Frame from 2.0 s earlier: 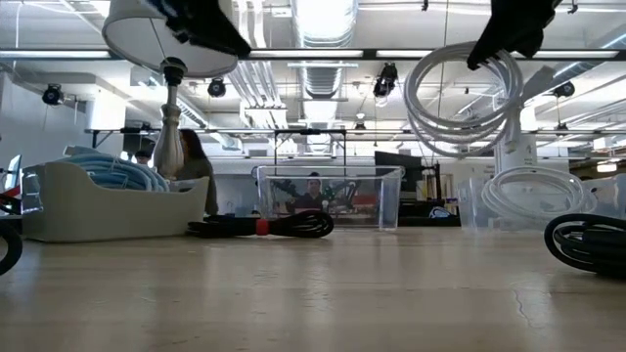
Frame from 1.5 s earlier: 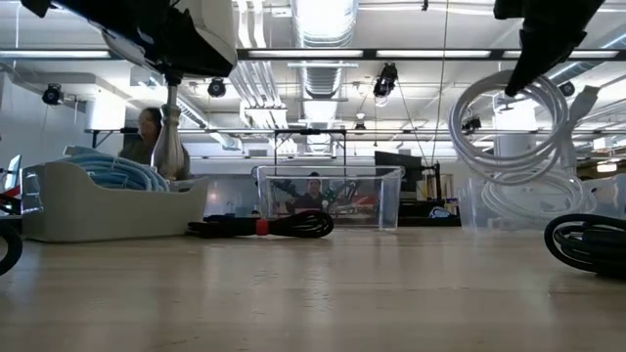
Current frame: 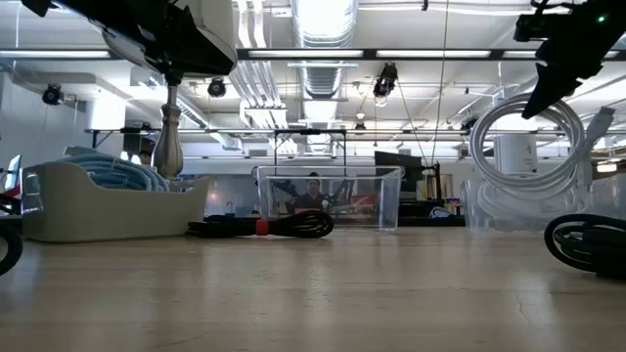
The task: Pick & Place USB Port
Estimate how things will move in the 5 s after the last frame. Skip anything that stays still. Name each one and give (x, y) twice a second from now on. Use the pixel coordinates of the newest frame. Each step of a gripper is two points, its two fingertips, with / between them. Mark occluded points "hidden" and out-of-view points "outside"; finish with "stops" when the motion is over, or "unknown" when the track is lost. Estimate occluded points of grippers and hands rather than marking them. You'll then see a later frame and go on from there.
coiled white cable: (532, 147) (537, 155) (536, 169) (539, 185) (541, 192) stops
coiled blue cable: hidden hidden hidden hidden hidden hidden hidden hidden hidden (539, 111) (412, 78)
robot's left gripper: (228, 68)/(230, 63) (228, 68)/(230, 63) (228, 68)/(231, 63) (228, 67)/(231, 62) (229, 66)/(231, 60) (229, 66)/(231, 59) (230, 65)/(232, 59) (230, 65)/(232, 59) (230, 64)/(233, 56) (238, 60)/(241, 45) (286, 53)/(289, 34)
robot's right gripper: (525, 117)/(525, 117) (524, 127)/(525, 126) (527, 118)/(531, 115) (521, 93)/(526, 91) (537, 89)/(530, 102) outside outside outside outside (517, 103)/(517, 103) (417, 77)/(417, 77)

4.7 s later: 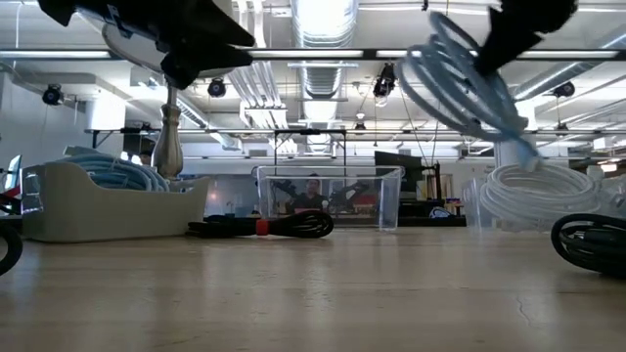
coiled blue cable: (463, 85) (378, 73) (379, 73) (365, 75) (327, 84) (253, 84) (175, 88) (140, 125) (129, 134) (102, 142) (91, 155)
robot's left gripper: (250, 57)/(252, 41) (313, 51)/(315, 29) (351, 40)/(354, 16) (348, 57)/(350, 49) (317, 77)/(317, 75) (243, 44)/(243, 44) (161, 61)/(161, 61) (134, 95)/(134, 94) (120, 118)/(120, 116) (72, 148)/(75, 145) (86, 111)/(91, 104)
robot's right gripper: (469, 82)/(469, 82) (396, 75)/(397, 75) (390, 77)/(390, 77) (385, 75)/(386, 75) (384, 80)/(388, 81) (384, 81)/(390, 81) (384, 82)/(391, 81) (387, 87)/(393, 86) (390, 95)/(396, 94) stops

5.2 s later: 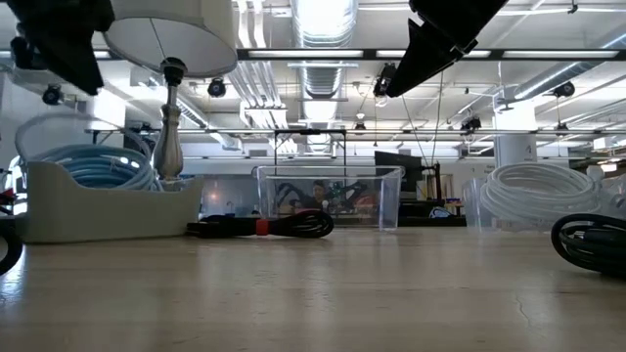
bundled black cable: (597, 244) (597, 244) (597, 244) (597, 244) (597, 248) (595, 254) (575, 216) (476, 152) (378, 122) (349, 148) (344, 197)
robot's left gripper: (96, 92)/(101, 85) (182, 51)/(184, 42) (216, 99)/(217, 92) (221, 104)/(223, 98) (225, 100)/(227, 93) stops
robot's right gripper: (390, 95)/(394, 94) (389, 94)/(392, 95) (436, 103)/(439, 121) (595, 154)/(598, 175) (578, 191)/(581, 213) (582, 242)/(578, 253) (557, 208)/(556, 210) (421, 102)/(421, 102) (351, 72)/(352, 72) (334, 141)/(334, 141) (320, 171)/(321, 168)

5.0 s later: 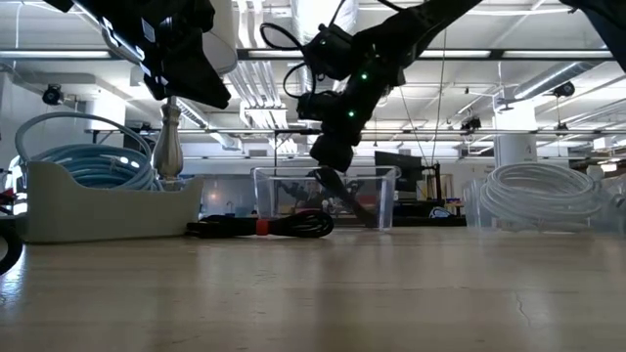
bundled black cable: (344, 197) (335, 219) stops
robot's right gripper: (320, 171)/(321, 168) (319, 157)/(322, 152) (301, 131)/(302, 128) (283, 145)/(283, 144) (300, 178)/(300, 176) (313, 202)/(313, 198) (311, 201)/(312, 198) (296, 186)/(298, 185) (297, 207)/(299, 205) (293, 218)/(296, 212) (283, 207)/(286, 202)

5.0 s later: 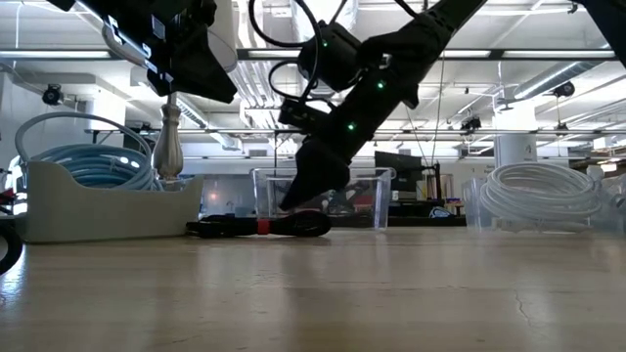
black cable with red strap: (260, 226) (260, 226) (260, 226) (260, 226) (260, 226) (265, 218) (271, 207) (313, 145) (329, 146) (319, 185) (321, 198)
robot's left gripper: (231, 97)/(234, 90) (231, 97)/(234, 90) (229, 98)/(233, 92) (237, 127)/(239, 122) (266, 183)/(269, 182) (255, 227)/(261, 233) (266, 213)/(266, 213) (312, 135)/(312, 134) (319, 155)/(320, 156) (312, 180)/(314, 182) (313, 172)/(317, 176)
robot's right gripper: (283, 207)/(286, 202) (285, 223)/(287, 215) (280, 208)/(281, 201) (288, 179)/(288, 173) (331, 172)/(331, 168) (338, 179)/(338, 175) (340, 173)/(340, 170) (400, 157)/(402, 158) (397, 162)/(397, 165) (399, 171)/(399, 172) (399, 170)/(400, 173)

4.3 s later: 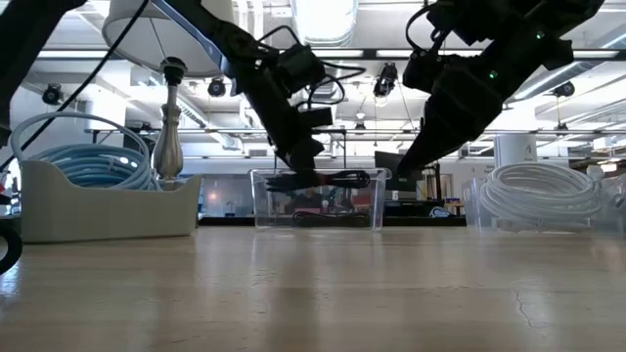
black cable with red strap: (319, 180) (320, 193) (321, 205) (323, 218) stops
loosely looped black cable: (6, 248) (6, 248) (6, 248) (6, 248) (6, 248) (14, 242) (34, 227) (54, 212) (128, 171) (267, 129) (303, 115)
robot's left gripper: (313, 182)/(314, 183) (312, 174)/(316, 178) (316, 142)/(320, 145) (271, 100)/(274, 94) (149, 84)/(143, 63) outside outside outside (211, 139)/(211, 139) (299, 105)/(300, 105) (316, 98)/(316, 98)
robot's right gripper: (399, 171)/(399, 172) (399, 171)/(399, 172) (400, 171)/(400, 173) (400, 172)/(401, 174) (389, 161)/(388, 162) (350, 111)/(351, 112) (339, 91)/(340, 92) (340, 93)/(341, 94) (340, 93)/(341, 94) (387, 137)/(385, 137) (412, 150)/(411, 151)

